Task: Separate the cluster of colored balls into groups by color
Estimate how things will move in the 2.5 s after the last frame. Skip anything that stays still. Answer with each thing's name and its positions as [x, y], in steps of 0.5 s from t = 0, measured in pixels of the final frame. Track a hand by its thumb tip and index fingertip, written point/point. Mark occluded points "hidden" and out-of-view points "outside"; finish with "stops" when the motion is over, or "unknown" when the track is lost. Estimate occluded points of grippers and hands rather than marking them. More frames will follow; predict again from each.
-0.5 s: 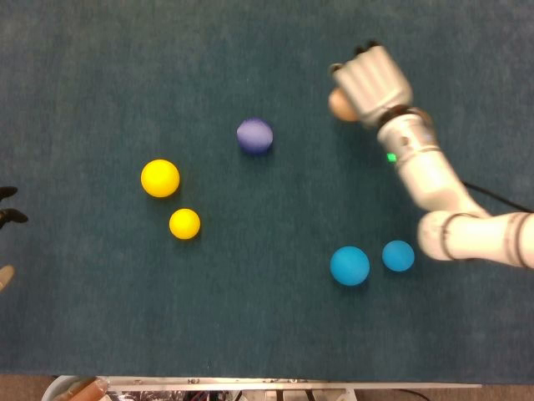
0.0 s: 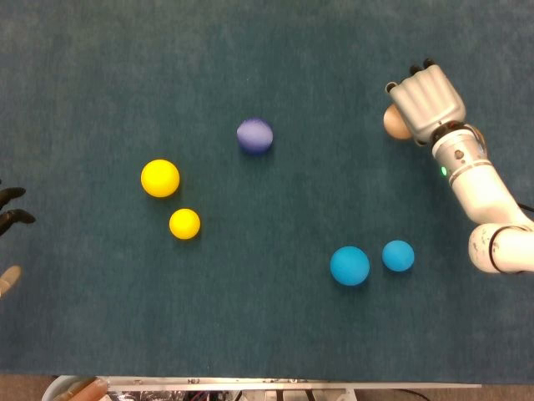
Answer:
peach ball: [402, 121] [400, 127] [384, 122] stops
left robot hand: [17, 269]/[33, 220] [18, 267]/[33, 217] [17, 260]/[32, 211] [8, 242]/[21, 193] outside outside
right robot hand: [414, 126]/[391, 89] [415, 133]/[390, 95] [418, 132]/[395, 89] [437, 121]/[416, 70] [516, 116]/[504, 58] outside

